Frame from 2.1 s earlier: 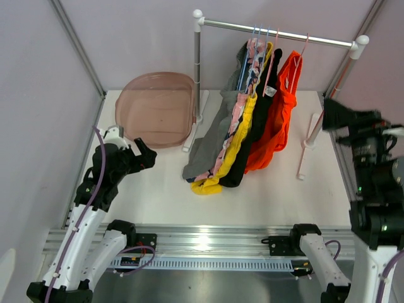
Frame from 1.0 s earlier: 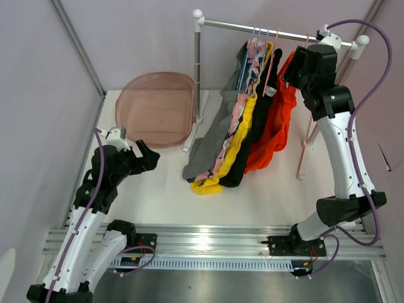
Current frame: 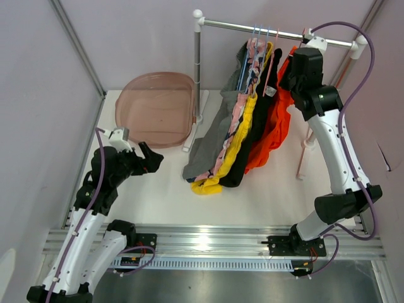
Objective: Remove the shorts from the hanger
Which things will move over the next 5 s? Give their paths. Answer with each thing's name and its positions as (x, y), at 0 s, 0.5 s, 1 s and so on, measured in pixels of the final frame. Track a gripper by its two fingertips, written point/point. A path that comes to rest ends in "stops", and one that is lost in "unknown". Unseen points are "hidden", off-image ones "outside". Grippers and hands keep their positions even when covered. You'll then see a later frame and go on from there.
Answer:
orange shorts: (274, 117) (279, 134) (277, 149) (275, 149) (278, 150) (279, 151) (280, 149) (272, 159) (265, 169) (255, 178) (193, 201)
pink hanger: (295, 63) (304, 79) (299, 95) (301, 100) (307, 103) (306, 105) (309, 109) (306, 110) (302, 123) (310, 131) (311, 90)
robot's left gripper: (143, 158)/(162, 156) (190, 141)/(205, 158) (268, 187)/(273, 216) (273, 170)/(284, 199) (262, 175)/(275, 205) (275, 182)/(287, 210) (278, 184)/(279, 184) (249, 221)/(250, 222) (249, 200)/(250, 201) (255, 175)/(256, 175) (178, 154)/(179, 155)
robot's right gripper: (288, 76)/(288, 76) (305, 81)/(306, 81) (289, 103)/(289, 103) (292, 108)/(292, 108) (296, 110)/(296, 110) (295, 112)/(295, 112) (298, 114)/(298, 114) (306, 97)/(306, 97) (298, 113)/(298, 114) (304, 122)/(304, 122) (308, 85)/(308, 85)

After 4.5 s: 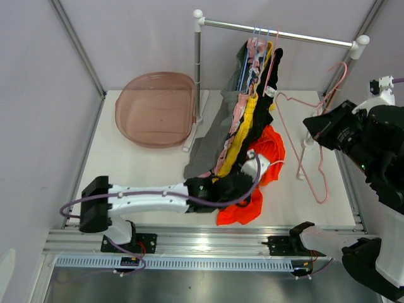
orange shorts: (254, 178) (191, 201) (149, 196) (145, 168) (146, 113) (154, 113) (163, 124) stops
pink hanger: (311, 131) (311, 89) (308, 72) (308, 83) (303, 79) (305, 83) stops
robot's left gripper: (254, 181)/(255, 181) (169, 150)/(169, 151) (137, 140)/(137, 140) (130, 111)/(131, 111) (125, 35)/(126, 35) (134, 38)/(153, 34) (143, 85)/(165, 84) (136, 130)/(158, 129) (141, 150)/(162, 151) (142, 150)/(162, 151) (151, 151)/(171, 155)
robot's right gripper: (305, 119)/(305, 119) (308, 84)/(308, 84) (305, 68)/(305, 68) (291, 91)/(314, 101) (297, 120)/(320, 131) (285, 148)/(306, 158) (286, 130)/(306, 139) (268, 91)/(284, 98) (267, 82)/(280, 88) (265, 80)/(271, 82) (272, 77)/(272, 77)

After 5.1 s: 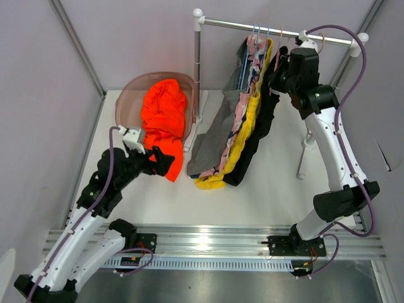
black shorts: (259, 123) (269, 129) (270, 144) (267, 154) (266, 150) (264, 153) (254, 163) (249, 176) (238, 169) (145, 137) (115, 87)
pink hanger: (276, 62) (290, 68) (292, 81) (290, 85) (289, 83) (288, 86) (284, 97) (300, 113) (308, 114) (305, 74) (304, 73)
robot's left gripper: (154, 151)/(174, 156) (221, 143)/(235, 162) (257, 144)/(271, 163) (259, 152)/(273, 174) (260, 158)/(274, 181) (270, 168)/(270, 168) (251, 197)/(251, 197) (252, 171)/(252, 171) (253, 163)/(253, 163) (130, 57)/(130, 57) (169, 48)/(169, 48)
robot's right gripper: (272, 78)/(272, 78) (291, 79)/(291, 79) (285, 99)/(285, 99) (284, 100)/(284, 100) (282, 99)/(282, 99) (283, 99)/(283, 99) (284, 93)/(284, 93) (299, 103)/(299, 103) (311, 104)/(311, 104) (302, 70)/(303, 70) (304, 71)/(304, 71)

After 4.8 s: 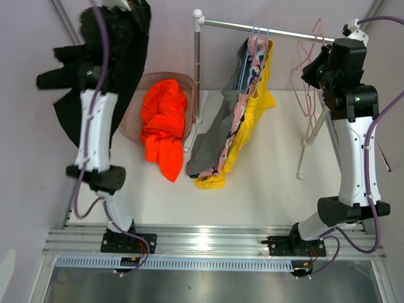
black shorts: (98, 76) (146, 106) (147, 109) stops
yellow shorts: (243, 125) (243, 125) (243, 125) (243, 125) (243, 125) (243, 125) (243, 125) (252, 127) (258, 132) (259, 136) (261, 137)
pink patterned shorts: (237, 110) (237, 110) (237, 110) (237, 110) (237, 110) (237, 110) (237, 110) (241, 110) (246, 110) stops
grey shorts: (220, 122) (220, 122) (220, 122) (220, 122) (220, 122) (220, 122) (220, 122) (223, 122) (227, 122) stops
pink hanger: (306, 72) (300, 76) (294, 75) (293, 78) (293, 81) (292, 80) (294, 82) (293, 82) (296, 82) (299, 82) (302, 82)
blue hanger: (261, 63) (261, 63) (261, 63) (261, 63) (261, 63) (261, 63) (261, 63) (277, 68) (288, 79) (288, 86) (294, 91)
robot's left gripper: (147, 10)/(147, 10) (170, 88)/(179, 87) (150, 76)/(171, 73) (137, 120)/(159, 121) (142, 144)/(159, 144) (141, 144)/(158, 144) (141, 144)/(158, 144) (156, 143)/(174, 148) (224, 151)/(235, 171) (259, 155)/(269, 176) (267, 161)/(267, 161)
robot's right gripper: (307, 69)/(307, 69) (301, 73)/(301, 73) (290, 72)/(313, 84) (305, 69)/(330, 82) (254, 65)/(275, 73) (254, 72)/(264, 76) (255, 75)/(256, 76) (269, 71)/(269, 71) (280, 92)/(280, 92) (276, 99)/(276, 99) (286, 103)/(286, 103)

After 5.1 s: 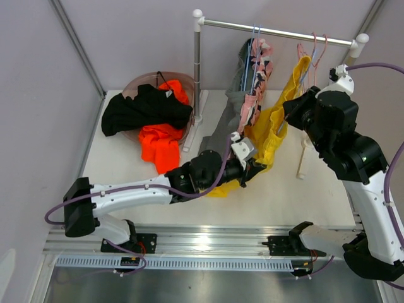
yellow shorts: (261, 138) (254, 153) (247, 158) (224, 165) (127, 117) (147, 120) (149, 123) (148, 123) stops
grey shorts: (227, 121) (223, 121) (225, 117) (223, 114) (220, 114) stops
blue hanger: (295, 92) (297, 106) (296, 113) (290, 80) (293, 75) (287, 76) (288, 79) (280, 73) (283, 79) stops
robot's left gripper: (266, 166)/(266, 166) (253, 200)/(253, 200) (255, 143)/(255, 143) (195, 131)/(195, 131) (141, 4)/(141, 4) (166, 73)/(179, 70) (146, 68)/(167, 65) (131, 105)/(153, 105) (141, 145)/(161, 146) stops
robot's right gripper: (287, 103)/(287, 103) (295, 100)/(295, 100) (298, 107)/(298, 107) (286, 76)/(286, 76) (292, 70)/(292, 70) (286, 73)/(286, 73) (279, 70)/(297, 81) (299, 71)/(321, 85) (253, 60)/(266, 64) (246, 75)/(255, 78) (247, 75)/(255, 77)

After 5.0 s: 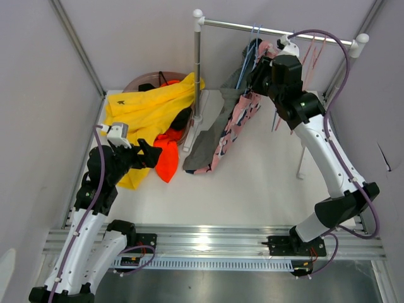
pink patterned shorts: (241, 111) (242, 112) (249, 118) (257, 124) (259, 126) (259, 122) (258, 118) (256, 132) (248, 155) (189, 165) (125, 115)
grey shorts: (221, 116) (222, 116) (229, 117) (235, 118) (238, 118) (238, 117) (236, 115) (235, 111) (237, 105) (244, 105) (239, 111)
blue hanger: (282, 80) (281, 76) (285, 77) (289, 79) (290, 80) stops
blue hanger: (253, 61) (254, 61) (260, 65) (265, 69) (267, 71) (273, 75) (278, 77) (275, 91) (276, 97) (286, 74) (284, 72)
robot's left gripper: (141, 147)/(161, 148) (141, 147)/(161, 148) (149, 149)/(168, 152) (202, 133)/(217, 152) (246, 149)/(253, 175) (258, 159)/(258, 159) (238, 187)/(238, 187) (257, 145)/(257, 145) (243, 152)/(243, 152) (162, 99)/(162, 99) (139, 13)/(139, 13)
robot's right gripper: (248, 77)/(256, 80) (247, 76)/(248, 77) (255, 76)/(255, 76) (269, 79)/(269, 79) (255, 87)/(255, 87) (260, 89)/(260, 89) (270, 74)/(270, 74) (258, 105)/(258, 105) (266, 91)/(266, 92) (277, 75)/(277, 75) (273, 74)/(273, 74)

